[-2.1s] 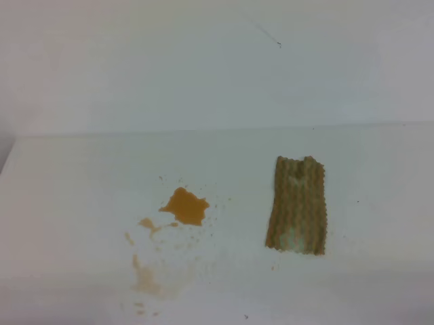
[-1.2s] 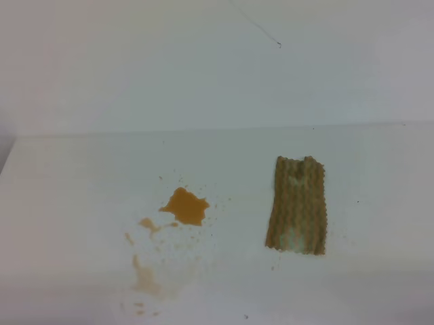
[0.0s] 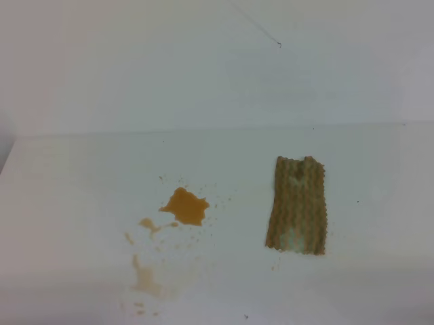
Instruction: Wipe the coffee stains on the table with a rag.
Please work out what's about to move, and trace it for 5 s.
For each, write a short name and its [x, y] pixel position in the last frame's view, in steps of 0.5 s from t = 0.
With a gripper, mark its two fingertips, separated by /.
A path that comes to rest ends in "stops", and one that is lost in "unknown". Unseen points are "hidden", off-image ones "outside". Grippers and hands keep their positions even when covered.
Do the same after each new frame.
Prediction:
robot's right gripper: outside outside outside outside outside outside [345, 168]/[346, 168] [293, 168]/[306, 163] [277, 173]/[312, 161] [288, 194]/[322, 182] [298, 207]/[310, 202]

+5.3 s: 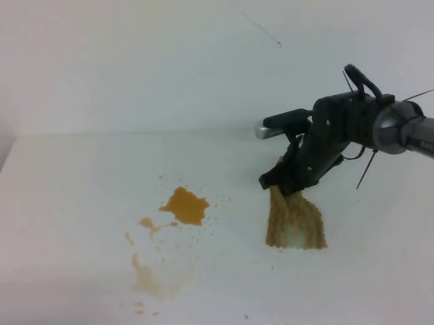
stained green rag: [294, 209] [230, 170] [202, 189] [198, 194] [197, 193] [197, 191] [165, 225] [170, 236] [208, 188] [251, 203] [295, 219]
robot's right gripper: [283, 179]/[283, 178] [224, 124]/[224, 124] [185, 187]/[185, 187] [149, 172]/[149, 172] [137, 198]/[137, 198] [188, 196]/[188, 196] [165, 222]/[165, 222] [175, 230]/[175, 230] [214, 162]/[214, 162] [286, 159]/[286, 159] [300, 193]/[318, 185]

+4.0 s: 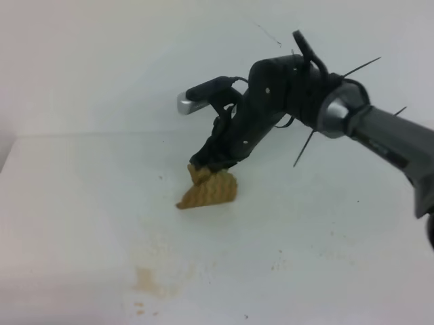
stained green rag: [208, 188] [251, 203] [295, 219] [312, 226] stops
robot's right gripper: [214, 162]/[214, 162] [286, 159]/[286, 159] [300, 193]/[318, 185] [299, 151]/[350, 125] outside outside outside outside outside outside outside

